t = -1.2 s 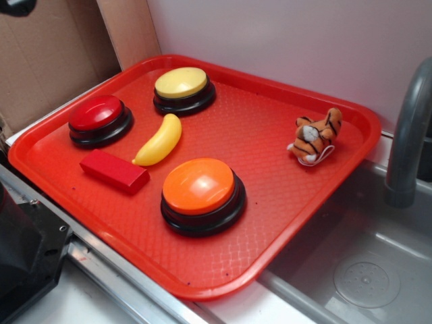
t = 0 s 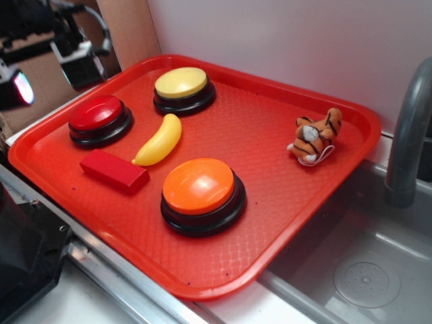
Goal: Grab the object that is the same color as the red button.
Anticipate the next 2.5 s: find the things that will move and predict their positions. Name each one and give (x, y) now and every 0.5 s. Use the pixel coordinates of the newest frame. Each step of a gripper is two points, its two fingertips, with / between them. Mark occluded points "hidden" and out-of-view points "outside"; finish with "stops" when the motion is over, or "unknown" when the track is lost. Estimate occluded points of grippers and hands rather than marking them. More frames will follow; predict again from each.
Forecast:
red rectangular block: (115, 171) (114, 172) (114, 173) (113, 174) (103, 146) (96, 75)
robot's right gripper: (32, 100)/(89, 83) (67, 149)/(116, 124) (82, 190)/(125, 163) (97, 188)/(132, 165) (91, 164)/(126, 151) (99, 85)/(135, 84)

